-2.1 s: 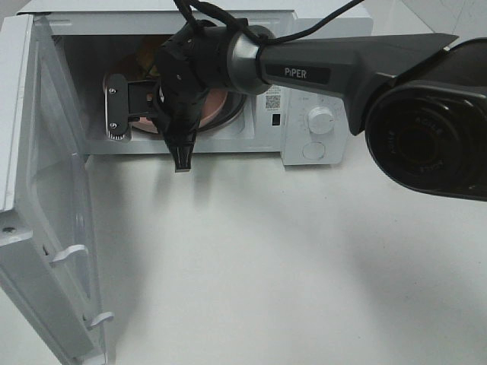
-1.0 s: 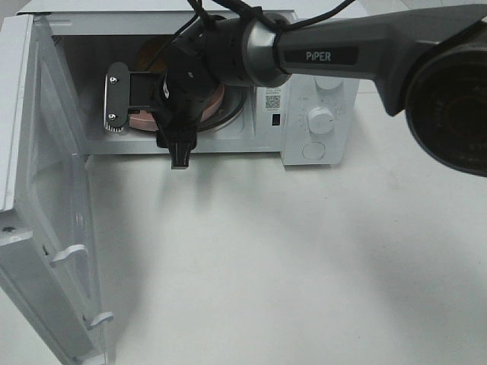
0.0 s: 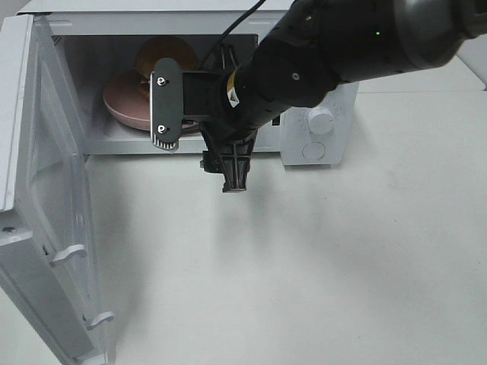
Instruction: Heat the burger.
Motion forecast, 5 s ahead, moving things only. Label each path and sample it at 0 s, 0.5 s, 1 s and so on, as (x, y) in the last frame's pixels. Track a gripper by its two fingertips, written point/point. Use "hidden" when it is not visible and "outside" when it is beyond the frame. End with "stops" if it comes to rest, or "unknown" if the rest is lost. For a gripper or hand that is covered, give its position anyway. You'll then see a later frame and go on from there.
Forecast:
right gripper: (207, 161)/(212, 85) (240, 179)/(262, 97) (292, 198)/(331, 111) (393, 258)/(450, 160) outside outside outside outside outside outside outside

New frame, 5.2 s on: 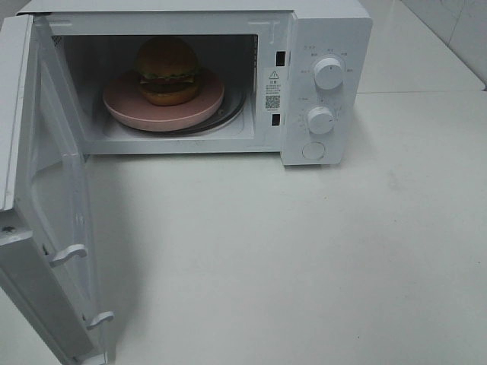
white microwave door: (47, 185) (47, 185) (47, 185) (47, 185) (47, 185) (47, 185) (47, 185) (47, 185) (47, 185) (47, 185) (109, 159)

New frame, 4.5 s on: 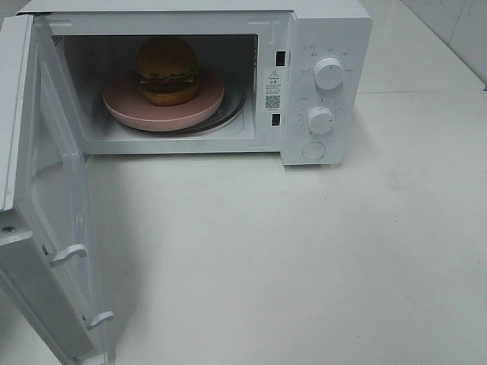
white microwave door: (47, 185) (109, 159) (142, 136) (156, 116) (161, 102) (162, 95) stops
left gripper: outside (73, 132)/(75, 138) (111, 120)/(114, 124) (166, 99)/(170, 103) (208, 81)/(213, 84) (241, 75)/(246, 78) (247, 79)/(254, 82) (243, 103)/(261, 108) (214, 193)/(272, 208) (131, 223)/(216, 251) (32, 144)/(70, 162)

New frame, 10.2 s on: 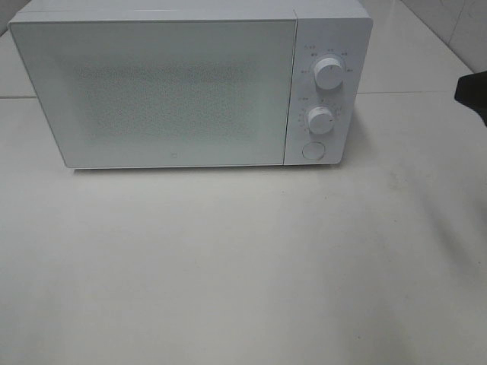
right gripper: (457, 87)/(485, 85) (429, 85)/(485, 82) (392, 120)/(463, 117) (328, 155)/(403, 154) (326, 154)/(400, 154) (339, 140)/(411, 143) (321, 132)/(390, 135) (304, 124)/(368, 126) (293, 115)/(354, 117) (293, 116)/(352, 117) (297, 118)/(350, 119)

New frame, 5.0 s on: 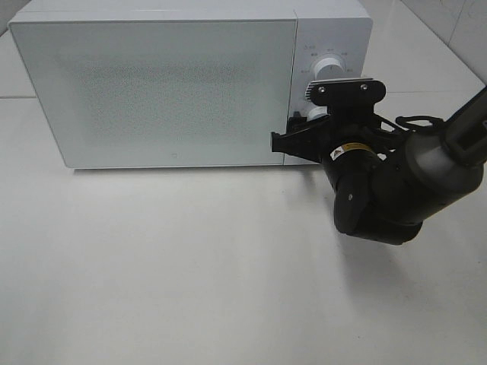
right gripper: (297, 118)/(350, 119) (307, 119)/(335, 119) (307, 118)/(334, 121) (312, 111)/(330, 129) (316, 108)/(324, 132) (321, 107)/(319, 133) (323, 107)/(317, 133) (322, 107)/(317, 133) (320, 105)/(316, 138) (315, 97)/(312, 146) (310, 90)/(310, 149)

